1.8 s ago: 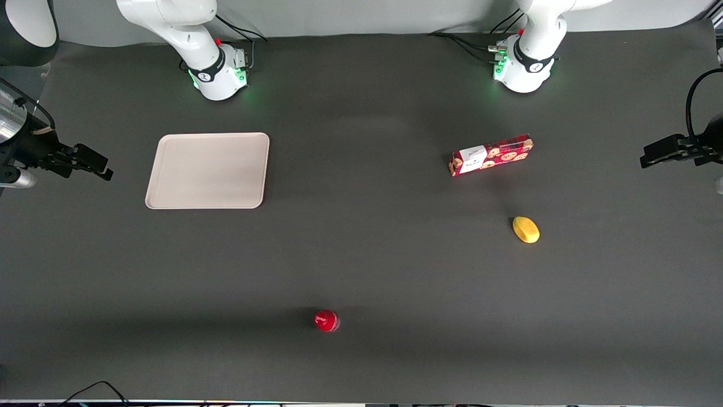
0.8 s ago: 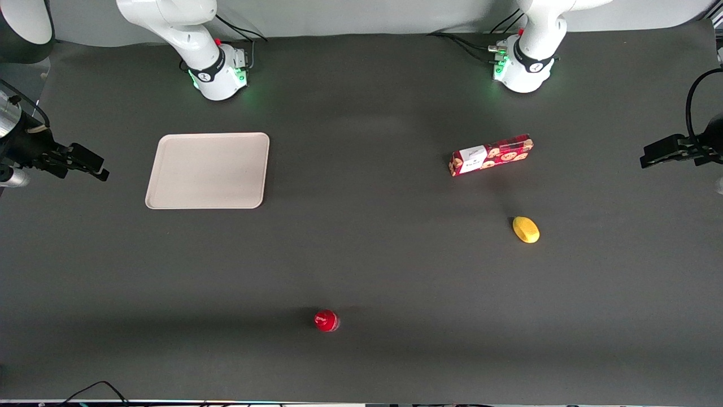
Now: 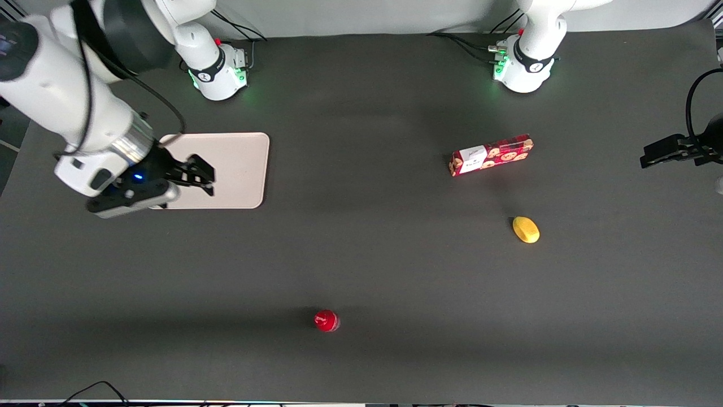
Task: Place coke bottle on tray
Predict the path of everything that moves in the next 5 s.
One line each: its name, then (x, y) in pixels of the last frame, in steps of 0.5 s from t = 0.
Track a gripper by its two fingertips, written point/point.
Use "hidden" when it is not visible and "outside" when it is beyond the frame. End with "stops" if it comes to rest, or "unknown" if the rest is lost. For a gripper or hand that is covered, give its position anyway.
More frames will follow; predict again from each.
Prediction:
gripper: (168, 204)/(210, 192) (225, 244)/(267, 232) (267, 270)/(306, 261) (276, 298)/(313, 290) (293, 306)/(329, 297) (298, 312)/(333, 304) (304, 317)/(339, 308) (304, 321)/(338, 313) (303, 326)/(333, 319) (310, 326)/(331, 320) (315, 325)/(326, 322)

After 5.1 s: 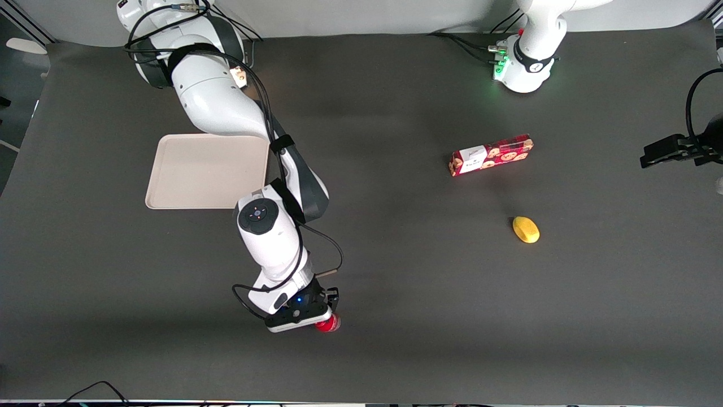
red coke bottle: (327, 321) hidden (260, 227) (227, 226) (182, 205) (154, 191) (141, 185) (144, 181) stops
gripper: (315, 325)/(326, 322) (304, 307)/(316, 304) (252, 243)/(266, 240) (208, 231)/(222, 228) (148, 207)/(161, 204) (133, 185)/(145, 183) (118, 186)/(129, 184) (122, 184)/(133, 182) (126, 183)/(136, 182) (120, 182)/(131, 181) (128, 178)/(138, 177)

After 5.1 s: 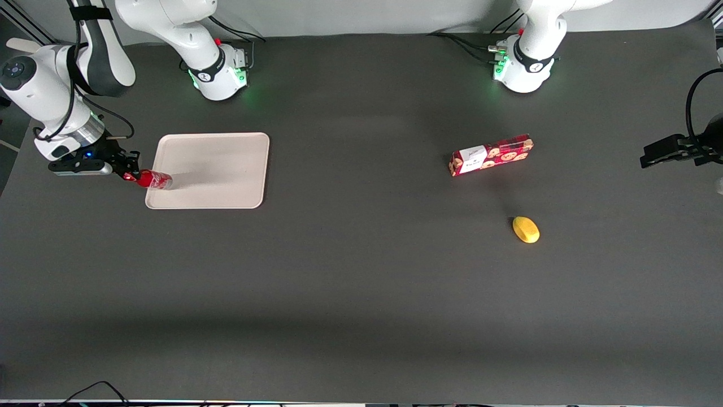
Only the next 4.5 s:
gripper: (128, 178)/(138, 178) (127, 178)/(138, 178) (124, 178)/(134, 178) (124, 179)/(135, 179) (114, 177)/(138, 178) (103, 177)/(133, 178) (56, 164)/(94, 165) (35, 159)/(79, 157) (31, 204)/(79, 206) (41, 193)/(84, 194)

